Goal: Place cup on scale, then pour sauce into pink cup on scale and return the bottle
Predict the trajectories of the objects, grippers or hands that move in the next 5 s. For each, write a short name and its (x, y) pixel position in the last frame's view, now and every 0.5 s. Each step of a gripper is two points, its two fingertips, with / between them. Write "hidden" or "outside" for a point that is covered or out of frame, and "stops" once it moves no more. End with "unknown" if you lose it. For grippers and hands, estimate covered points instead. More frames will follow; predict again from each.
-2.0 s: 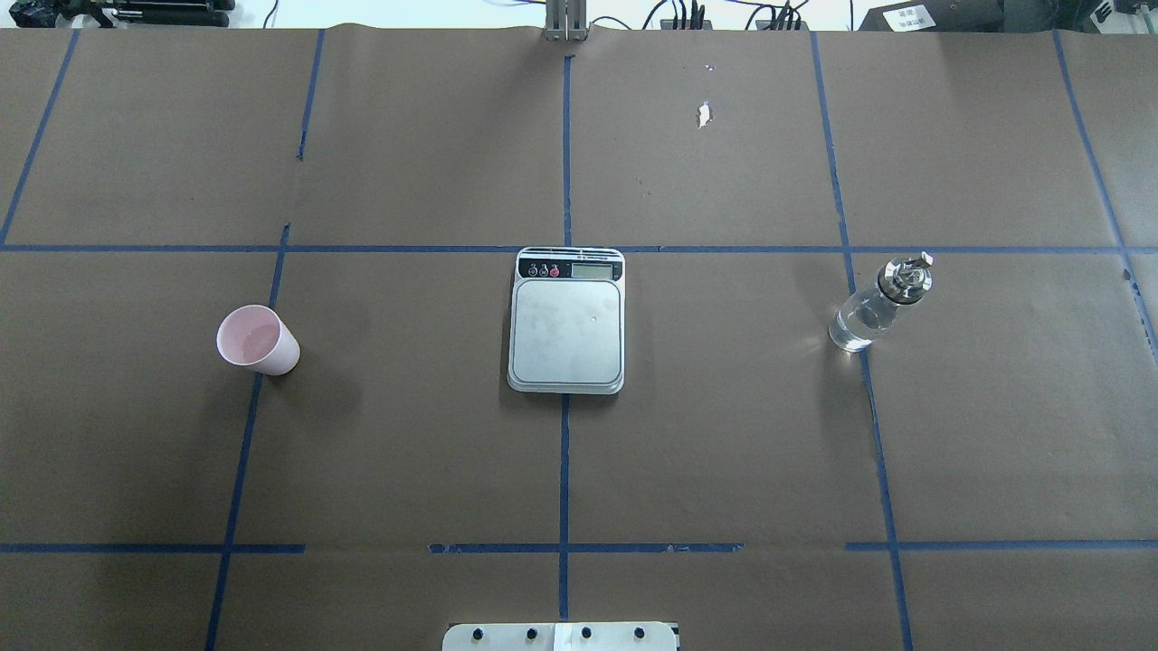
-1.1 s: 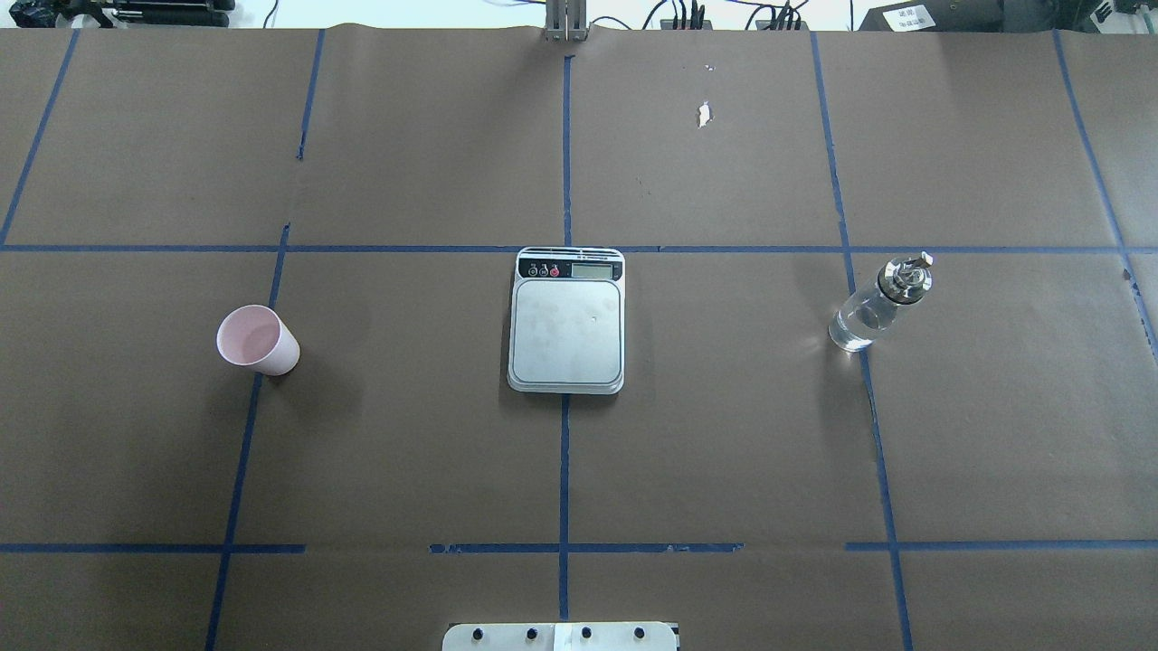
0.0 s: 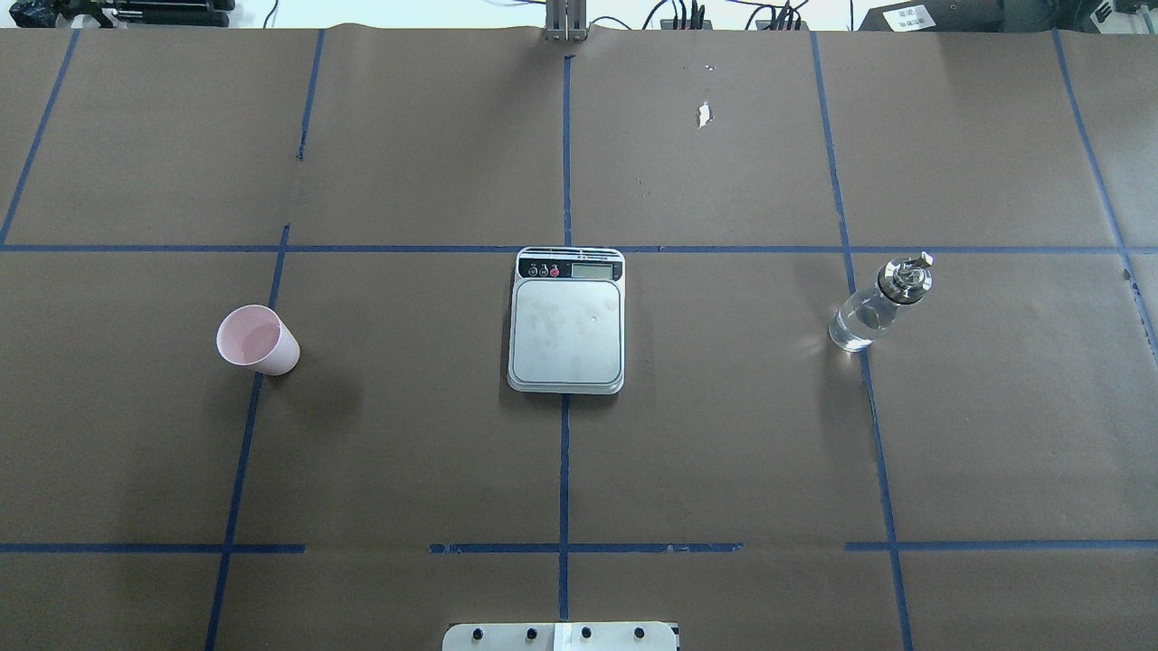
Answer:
pink cup: (259, 340) (259, 340) (259, 340) (259, 340) (259, 340) (259, 340) (259, 340) (259, 345) (281, 323) (368, 290) (470, 272)
robot's left gripper: outside outside/(53, 225) (68, 262)/(148, 266) (141, 309)/(217, 308) (164, 324)/(235, 314) (180, 339)/(249, 329) (199, 351)/(255, 344) (230, 349)/(234, 348) (241, 332)/(244, 331) (334, 294)/(337, 293) (443, 276)/(446, 275)

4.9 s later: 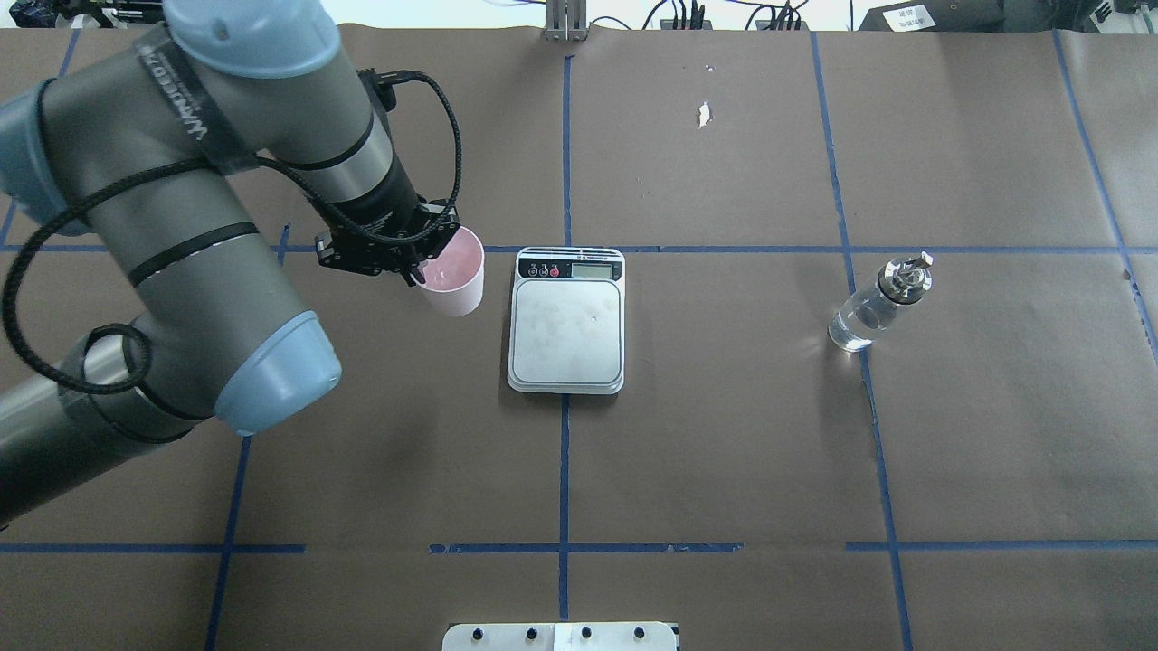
pink cup: (449, 271) (540, 275) (571, 299) (577, 311) (570, 311) stops
robot's left gripper: (415, 277)/(418, 276) (511, 280)/(514, 279) (547, 304)/(550, 303) (549, 320)/(552, 319) (538, 317)/(541, 316) (501, 304)/(535, 291) (419, 277)/(497, 250) (367, 254)/(452, 228) (291, 260)/(380, 247) (173, 213)/(264, 221) (89, 178)/(180, 199)
robot's right gripper: outside (1121, 265)/outside (1109, 273)/outside (1113, 280)/outside (1114, 284)/outside (1092, 288)/outside (1062, 327)/(1131, 341) (943, 382)/(1013, 394) (895, 384)/(965, 388) (884, 374)/(956, 369) (863, 373)/(931, 364)

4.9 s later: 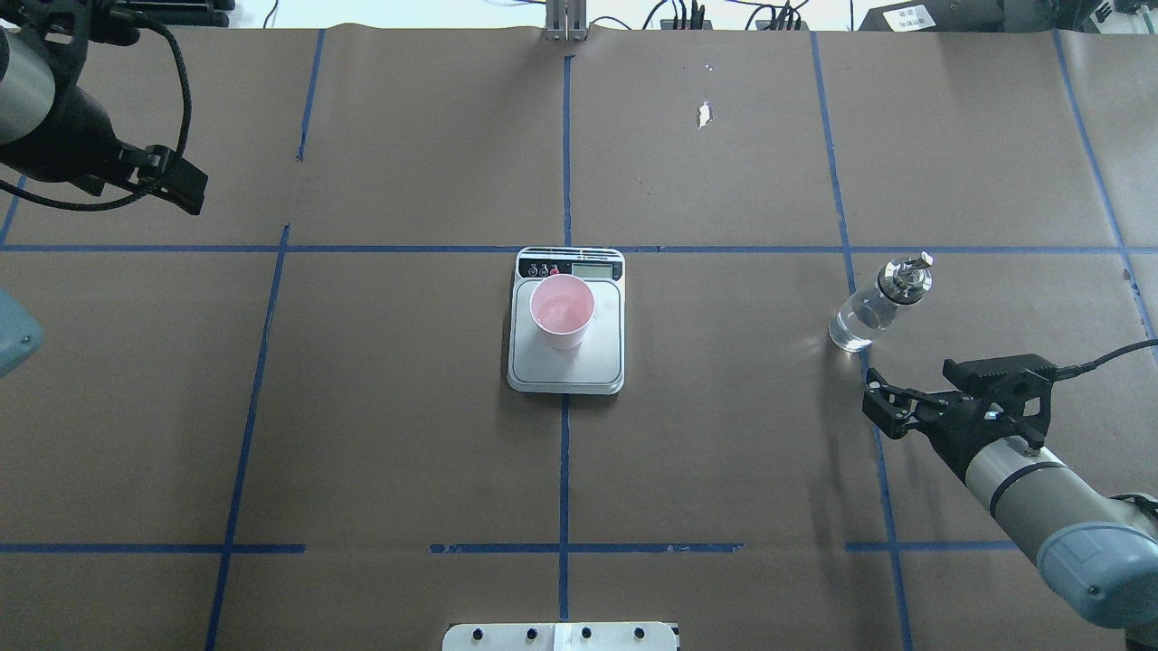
clear glass bottle with metal spout: (878, 306) (878, 306) (878, 306) (878, 306) (878, 306) (878, 306) (878, 306) (878, 306) (878, 304) (874, 288) (868, 257)
robot's left gripper: (104, 186)/(195, 205) (62, 163)/(154, 186) (59, 161)/(151, 184) (59, 161)/(151, 185) (52, 158)/(143, 184) (49, 154)/(140, 180) (44, 149)/(136, 174) (43, 147)/(135, 172) (44, 146)/(136, 171) (43, 145)/(134, 170) (23, 132)/(117, 158)
robot's right gripper: (870, 373)/(940, 364) (853, 369)/(920, 360) (857, 362)/(926, 352) (848, 348)/(916, 338) (846, 334)/(915, 324) (848, 324)/(917, 314) (838, 308)/(906, 298) (838, 306)/(907, 295) (834, 301)/(902, 292) (837, 292)/(885, 285) (832, 260)/(882, 252)

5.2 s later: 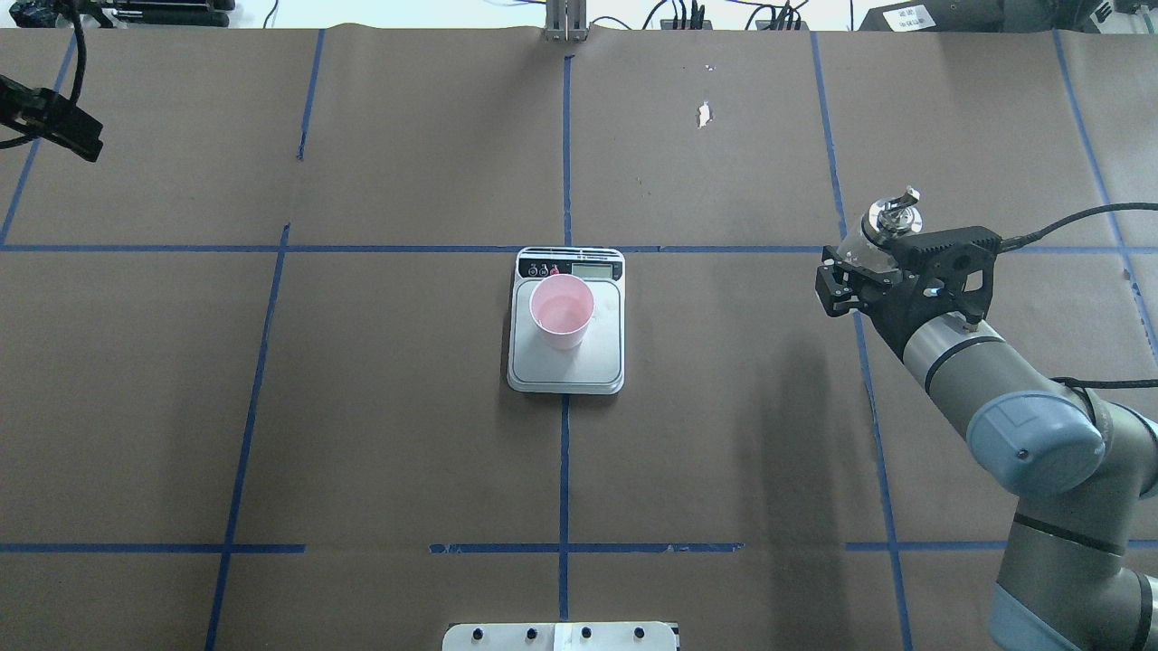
clear glass bottle with metal spout: (867, 244) (857, 225) (841, 210) (807, 188) (777, 187) (750, 208) (727, 240) (708, 244) (698, 236) stops
robot's left gripper: outside/(91, 152) outside/(27, 167) outside outside outside outside outside stops
robot's right gripper: (827, 252)/(878, 244) (818, 235)/(872, 223) (799, 218)/(854, 201) (771, 194)/(825, 164) (745, 184)/(793, 149) (732, 219)/(772, 184) (709, 243)/(742, 213) (702, 246)/(725, 216) (687, 235)/(705, 204) (692, 229)/(703, 198) (698, 229)/(702, 200)

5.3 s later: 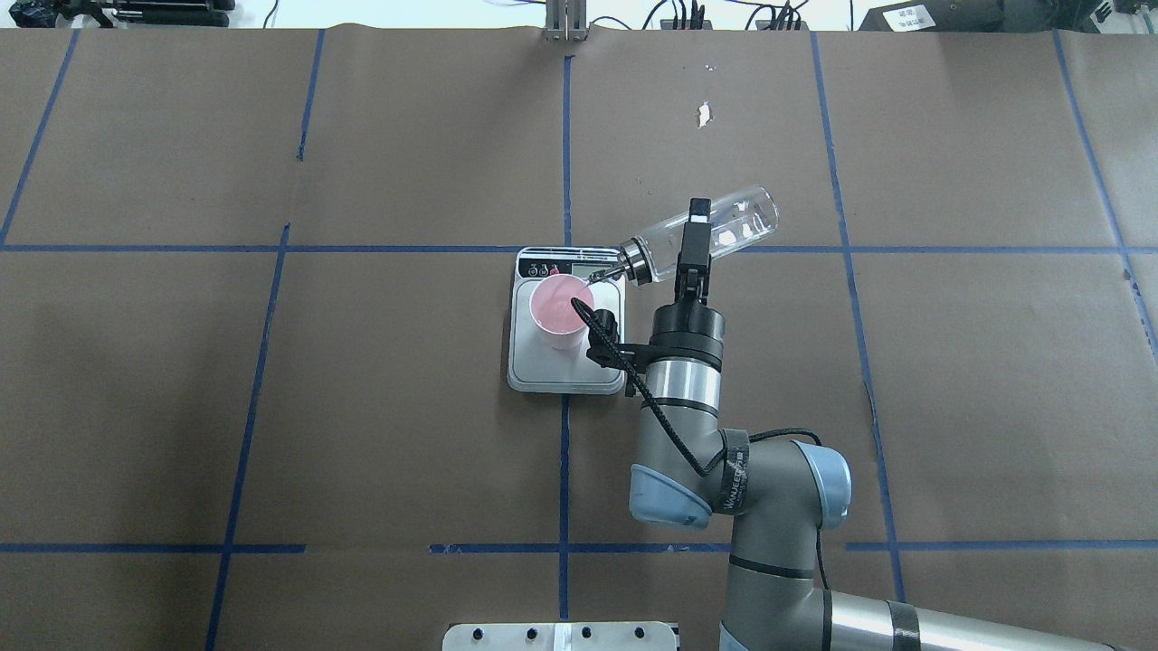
clear glass bottle with metal spout: (698, 237) (697, 238) (695, 239) (695, 239) (693, 238) (691, 237) (690, 239) (693, 239) (711, 232) (730, 226) (754, 224)
robot's right gripper: (698, 231)/(700, 202) (697, 232)/(699, 204) (696, 232)/(698, 204) (696, 232)/(698, 205) (695, 234)/(697, 206) (691, 232)/(695, 203) (689, 233)/(695, 203) (683, 237)/(693, 207) (668, 237)/(696, 204) (683, 242)/(731, 214) (720, 231)/(775, 214)

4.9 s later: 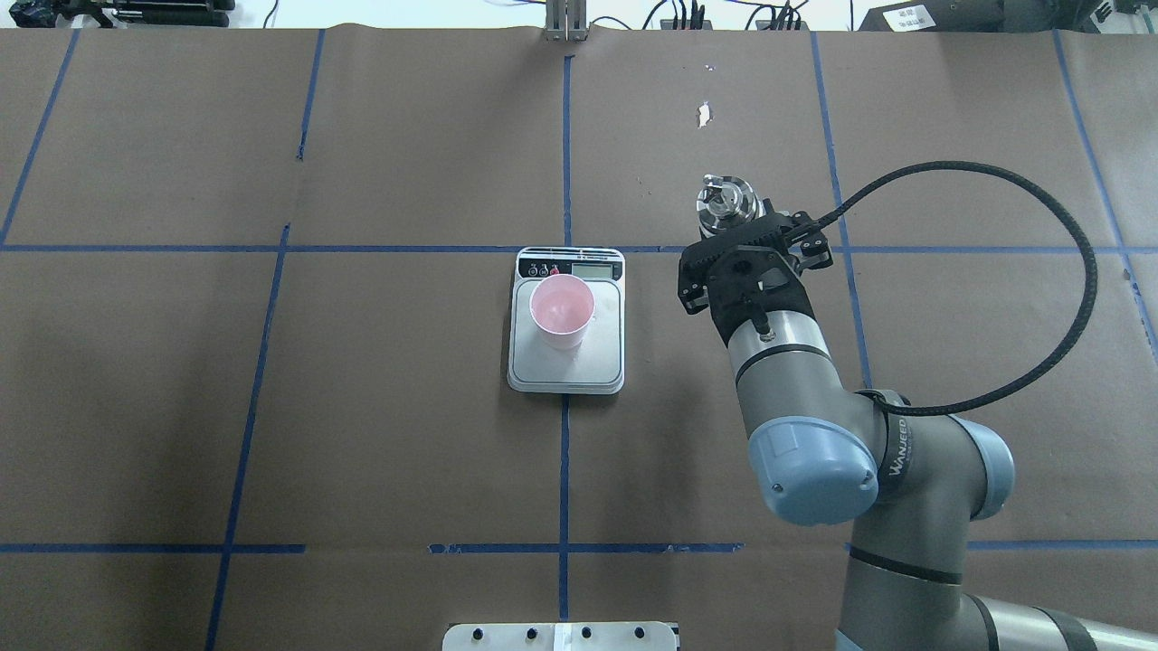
clear glass bottle with metal spout: (744, 221) (790, 234) (820, 250) (840, 267) (860, 285) (870, 294) (880, 300) (881, 305) stops
robot's right gripper: (710, 231)/(764, 210) (757, 242)/(812, 233) (805, 248)/(859, 245) (831, 250)/(883, 249) (828, 278)/(878, 277) (849, 294)/(899, 292) (851, 296)/(901, 296) (846, 299)/(895, 302) (851, 303)/(899, 304) stops

